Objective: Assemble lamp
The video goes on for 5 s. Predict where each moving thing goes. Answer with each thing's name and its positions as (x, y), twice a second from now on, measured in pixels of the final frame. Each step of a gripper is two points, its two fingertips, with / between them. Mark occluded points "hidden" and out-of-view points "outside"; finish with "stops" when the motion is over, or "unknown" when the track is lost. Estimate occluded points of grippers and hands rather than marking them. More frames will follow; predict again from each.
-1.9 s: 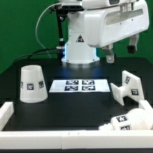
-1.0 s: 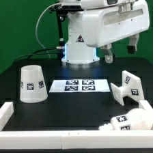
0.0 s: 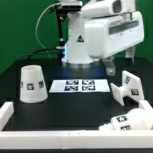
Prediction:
white lamp bulb: (130, 121) (130, 121) (130, 121) (130, 121) (130, 122) (130, 122) (130, 122) (130, 122) (129, 121) (104, 99) (100, 94)
gripper: (109, 73)/(124, 65) (114, 74)/(128, 66) (129, 95)/(134, 85) (128, 96)/(134, 86) (132, 121)/(133, 108) (136, 127)/(137, 113) (141, 129)/(142, 115) (141, 128)/(142, 117) (140, 127)/(141, 116) (103, 103)/(117, 95) (98, 101)/(119, 94)

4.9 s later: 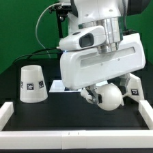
white lamp bulb: (104, 96) (84, 86) (74, 87) (64, 93) (64, 98) (64, 100) (65, 101) stops
gripper: (100, 102)/(119, 94) (67, 87)/(91, 83) (67, 88)/(90, 84) (50, 97)/(71, 95) (52, 101)/(72, 99) (52, 103)/(72, 102) (50, 104)/(74, 102) (50, 100)/(75, 97) (71, 87)/(97, 83) (85, 85)/(113, 81) (89, 80)/(114, 77)

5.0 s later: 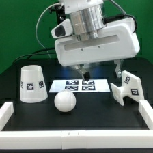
white lamp bulb: (65, 101) (65, 101) (65, 101) (65, 101) (65, 101) (65, 101) (65, 101) (65, 101) (65, 101) (65, 101) (61, 100)
gripper: (89, 80)/(114, 77) (88, 81)/(114, 78) (87, 81)/(110, 80) (90, 82)/(112, 81) (92, 76)/(110, 77) (93, 77)/(110, 78) (98, 80)/(111, 83) (99, 82)/(108, 87) (100, 84)/(109, 89) (105, 84)/(116, 88) (105, 84)/(116, 90)

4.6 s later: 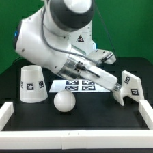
white lamp bulb: (65, 101) (60, 100) (55, 100) (51, 99) (46, 99) (46, 99) (48, 99) (52, 100) (58, 100) (62, 101) (62, 101)
white lamp base: (129, 88) (129, 88) (129, 88) (129, 88) (129, 88) (128, 87) (125, 79) (121, 72) (121, 76) (122, 80) (124, 83)
gripper: (106, 84)/(117, 88) (106, 85)/(116, 91) (111, 84)/(122, 91) (113, 86)/(124, 93) (114, 89)/(125, 96) (115, 90)/(124, 95) (112, 83)/(120, 88) (107, 70)/(117, 72) (96, 70)/(109, 69) (107, 72)/(122, 70) (109, 75)/(130, 72)

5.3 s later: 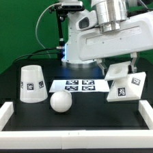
white lamp bulb: (61, 101) (57, 100) (53, 100) (51, 99) (49, 99) (51, 100) (55, 100) (58, 101) (60, 101) (58, 101) (55, 100)
white lamp base: (125, 83) (123, 90) (122, 97) (123, 104) (124, 110) (130, 116) (131, 119) stops
gripper: (109, 75)/(130, 72) (106, 83)/(129, 81) (106, 86)/(128, 83) (102, 91)/(125, 89) (108, 99)/(132, 97) (118, 109)/(142, 107) (118, 111)/(142, 109) (114, 111)/(145, 109) (113, 104)/(144, 101) (117, 96)/(148, 93) (96, 89)/(126, 87)

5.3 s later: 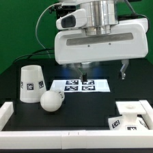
white lamp bulb: (53, 100) (51, 99) (53, 100) (57, 100) (58, 101) (56, 100) (54, 100) (53, 100) (54, 99) (56, 98) (69, 77)
gripper: (87, 81)/(117, 79) (79, 82)/(109, 80) (46, 86)/(73, 85) (39, 90)/(65, 88) (47, 89)/(72, 89) (42, 88)/(67, 89) (41, 89)/(66, 90) (39, 98)/(62, 99) (43, 100)/(66, 102) (45, 100)/(64, 102) (57, 79)/(78, 80)

